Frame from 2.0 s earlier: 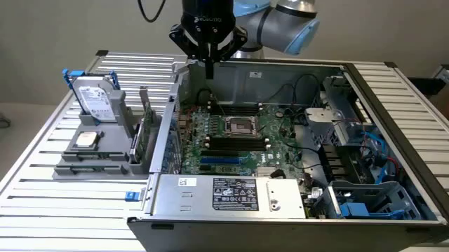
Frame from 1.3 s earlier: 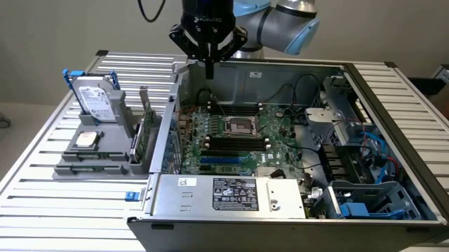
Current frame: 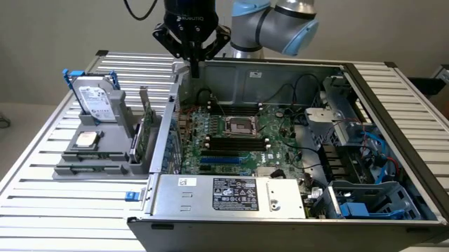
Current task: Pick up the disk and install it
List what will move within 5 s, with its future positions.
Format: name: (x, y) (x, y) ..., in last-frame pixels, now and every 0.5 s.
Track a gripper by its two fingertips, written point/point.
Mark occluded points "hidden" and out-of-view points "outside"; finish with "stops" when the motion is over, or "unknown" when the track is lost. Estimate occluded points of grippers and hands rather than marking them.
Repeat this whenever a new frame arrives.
black two-finger gripper: (194, 78)/(197, 78) (183, 76)/(187, 76) (173, 73)/(177, 73) (164, 71)/(168, 71) (154, 69)/(158, 69) (145, 67)/(149, 67) (136, 65)/(140, 65) (128, 63)/(132, 63) (120, 61)/(124, 61) (112, 59)/(116, 59) (104, 57)/(108, 57)

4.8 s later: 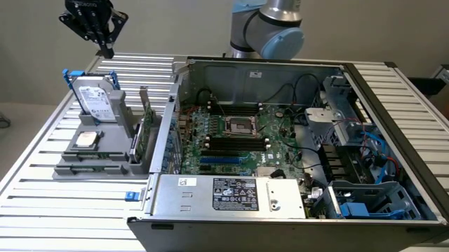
black two-finger gripper: (107, 58)/(111, 58) (100, 56)/(104, 56) (92, 54)/(96, 54) (86, 53)/(90, 53) (82, 54)/(86, 53) (79, 54)/(83, 53) stops

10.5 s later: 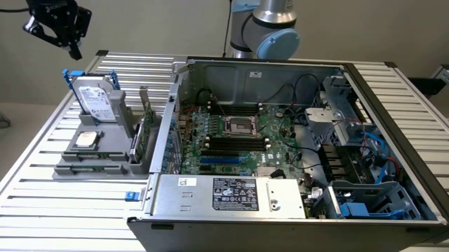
black two-finger gripper: (76, 59)/(79, 58) (75, 60)/(79, 59) (75, 60)/(79, 59) (75, 60)/(78, 59) (74, 61)/(78, 59) (74, 61)/(78, 59) (74, 61)/(77, 59) (73, 61)/(77, 59) (73, 62)/(77, 58) (71, 65)/(78, 56) (72, 68)/(78, 58)

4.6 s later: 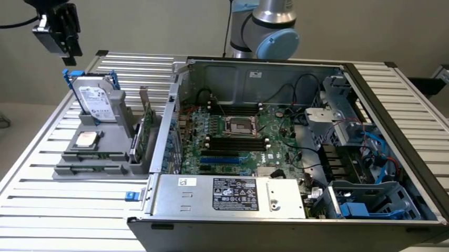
black two-finger gripper: (71, 65)/(78, 55) (72, 69)/(78, 59) (73, 72)/(79, 62) (73, 75)/(79, 64) (73, 77)/(79, 66) (74, 79)/(80, 69) (76, 82)/(81, 72) (77, 85)/(82, 75) (78, 88)/(83, 77) (79, 91)/(84, 80) (79, 93)/(84, 82)

